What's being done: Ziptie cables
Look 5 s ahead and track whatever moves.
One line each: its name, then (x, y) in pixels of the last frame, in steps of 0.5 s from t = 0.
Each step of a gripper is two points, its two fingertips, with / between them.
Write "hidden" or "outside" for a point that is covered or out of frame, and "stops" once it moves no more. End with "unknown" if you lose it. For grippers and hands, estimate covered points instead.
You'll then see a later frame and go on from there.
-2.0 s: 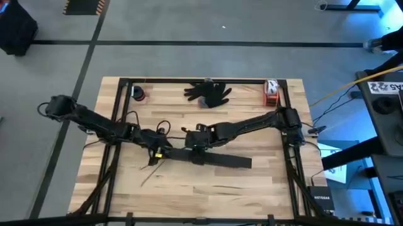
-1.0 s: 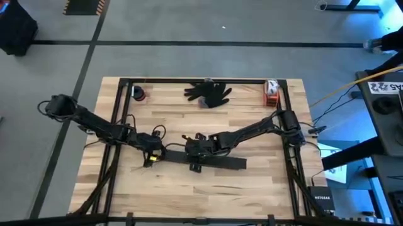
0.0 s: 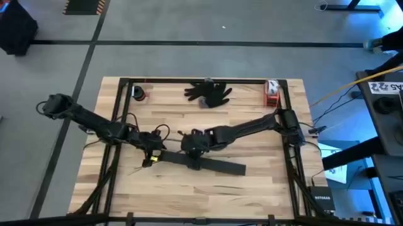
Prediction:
left gripper: (161, 158)/(162, 156) (161, 158)/(162, 155) (160, 148)/(161, 146) (164, 149)/(165, 148) (166, 151)/(167, 149) (167, 154)/(169, 151) (167, 153)/(168, 151) (166, 154)/(168, 151) (166, 156)/(167, 152) stops
right gripper: (184, 164)/(186, 154) (176, 159)/(176, 151) (176, 159)/(176, 151) (176, 159)/(177, 151) (176, 159)/(177, 151) (176, 161)/(177, 152) (178, 161)/(179, 152) (179, 162)/(180, 152) (180, 163)/(181, 152) stops

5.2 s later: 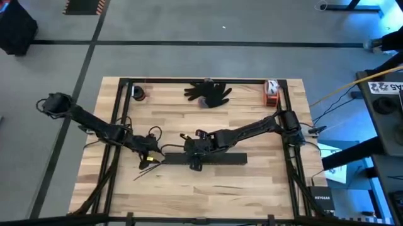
thin black zip ties: (148, 171) (146, 173) (145, 174) (144, 171) (147, 178) (150, 188) (150, 190) (150, 190) (150, 190) (154, 186) (156, 185)
left gripper: (162, 155)/(164, 153) (161, 159)/(163, 156) (161, 160)/(163, 157) (159, 155)/(160, 152) (160, 159)/(161, 157) (161, 166)/(163, 164) (163, 170)/(164, 168) (164, 172)/(165, 169) (163, 172)/(164, 169) (159, 170)/(160, 168) (161, 169)/(162, 167)
right gripper: (184, 163)/(184, 153) (183, 164)/(182, 154) (181, 163)/(180, 153) (181, 163)/(180, 152) (184, 166)/(182, 156) (188, 171)/(185, 160) (185, 172)/(183, 162) (183, 172)/(181, 163) (183, 172)/(180, 163) (191, 166)/(189, 157) (219, 155)/(217, 150)

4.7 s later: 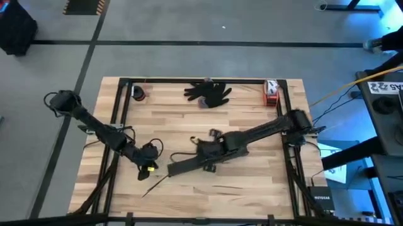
left gripper: (157, 169)/(159, 167) (163, 170)/(164, 167) (169, 171)/(170, 166) (169, 172)/(171, 165) (170, 174)/(172, 164) (169, 175)/(172, 165) (168, 165)/(168, 158) (171, 129)/(172, 127) (161, 110)/(161, 108) (162, 112)/(162, 111) (164, 114)/(164, 112)
right gripper: (195, 164)/(192, 155) (230, 153)/(228, 148) (240, 154)/(237, 146) (239, 155)/(236, 146) (238, 155)/(236, 146) (238, 155)/(236, 146) (246, 152)/(244, 144) (237, 127)/(237, 125) (250, 110)/(250, 108) (251, 111)/(251, 109) (250, 122)/(250, 120)

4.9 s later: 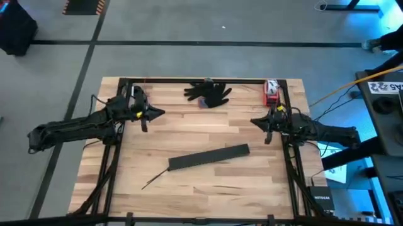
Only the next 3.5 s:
left gripper: (165, 113)/(165, 111) (161, 116)/(161, 114) (157, 119)/(157, 117) stops

